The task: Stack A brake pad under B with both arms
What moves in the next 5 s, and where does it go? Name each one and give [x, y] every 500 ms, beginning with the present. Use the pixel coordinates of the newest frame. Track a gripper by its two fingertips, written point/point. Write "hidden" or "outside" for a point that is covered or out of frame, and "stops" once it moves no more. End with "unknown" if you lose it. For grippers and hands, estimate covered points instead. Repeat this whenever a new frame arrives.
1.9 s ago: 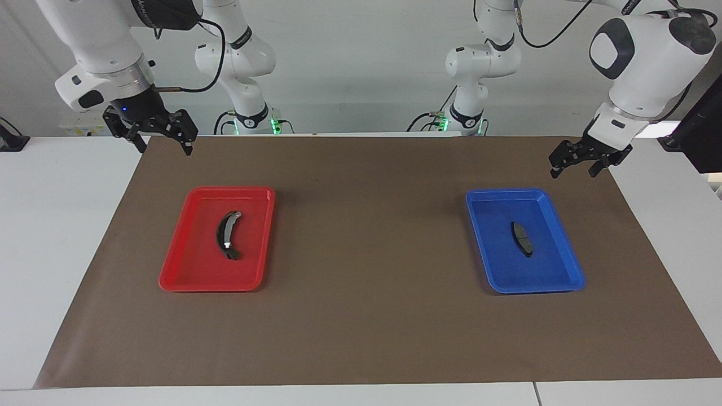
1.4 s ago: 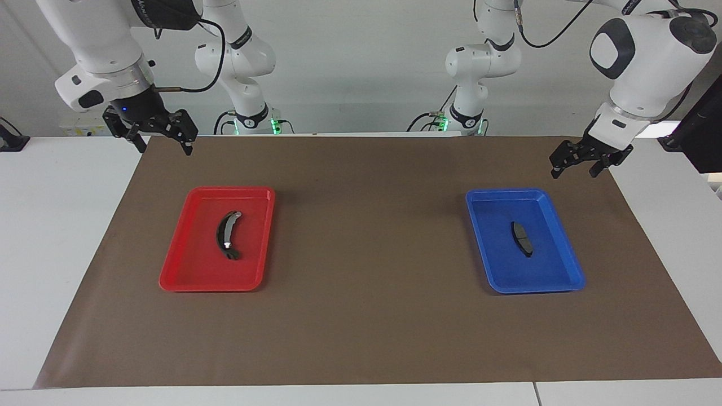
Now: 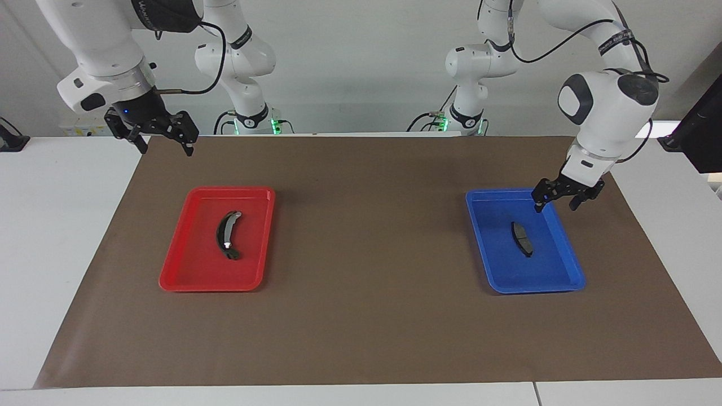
small dark brake pad: [522, 238] [522, 238] [522, 238] [525, 240] [531, 242] [484, 240] [431, 240] [395, 241] [389, 241] stops
long curved brake pad: [228, 235] [228, 235] [228, 235] [228, 235] [228, 235] [228, 235] [225, 234] [222, 232] [226, 232] [281, 227] [341, 229]
robot's left gripper: [541, 210]/[573, 207] [522, 232]/[551, 228] [514, 234]/[541, 230] [515, 237]/[533, 234] [523, 238]/[535, 236] [487, 237]/[501, 237] [404, 236]/[417, 237] [385, 238]/[397, 239] [389, 236]/[419, 238] [490, 221]/[524, 222] [555, 193]/[593, 194]
robot's right gripper: [145, 150]/[187, 152] [167, 178]/[207, 178] [200, 214]/[234, 214] [208, 232]/[240, 229] [209, 236]/[239, 233] [218, 237]/[232, 236] [215, 236]/[230, 235] [212, 234]/[227, 233] [215, 232]/[230, 231] [269, 223]/[284, 224] [338, 222]/[353, 223]

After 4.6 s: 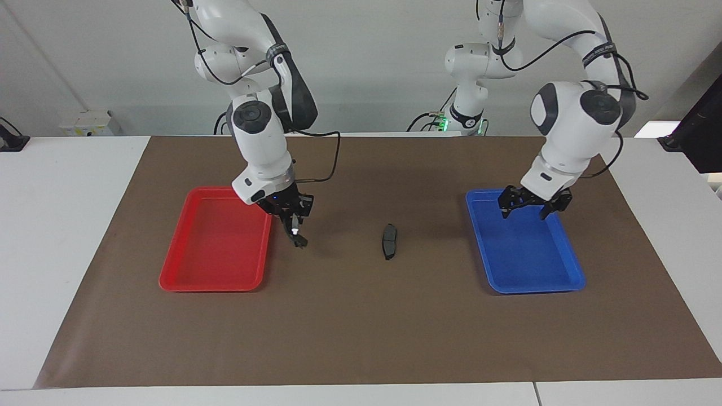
long curved brake pad: [292, 226] [353, 230] [381, 235] [387, 238] stops
robot's left gripper: [508, 216]/[543, 216] [564, 187]/[601, 189] [573, 161]/[611, 164] [569, 157]/[607, 160] [571, 158]/[609, 159] stops
robot's right gripper: [284, 221]/[299, 222] [350, 224]/[364, 226] [374, 233]/[388, 235] [375, 236]/[389, 238] [377, 236]/[391, 237] [376, 238]/[390, 238] [377, 238]/[391, 239] [373, 237]/[402, 238] [334, 236]/[368, 240] [251, 218]/[289, 224] [189, 189]/[228, 196]

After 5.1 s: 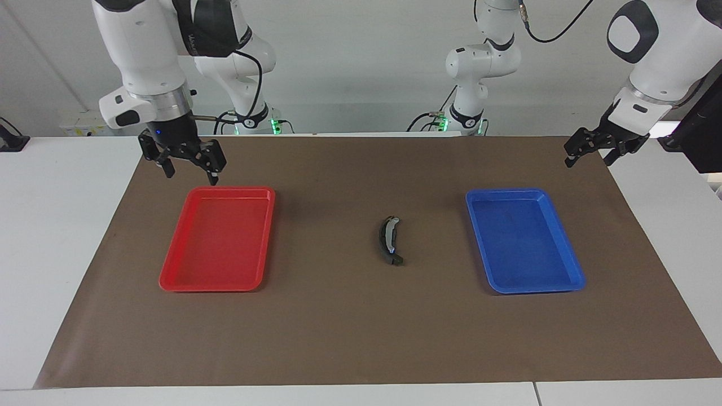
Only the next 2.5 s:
robot's right gripper: [171, 175]/[212, 182] [144, 159]/[185, 165] [149, 156]/[189, 161] [152, 155]/[191, 160] [150, 146]/[191, 151] [147, 146]/[189, 148]

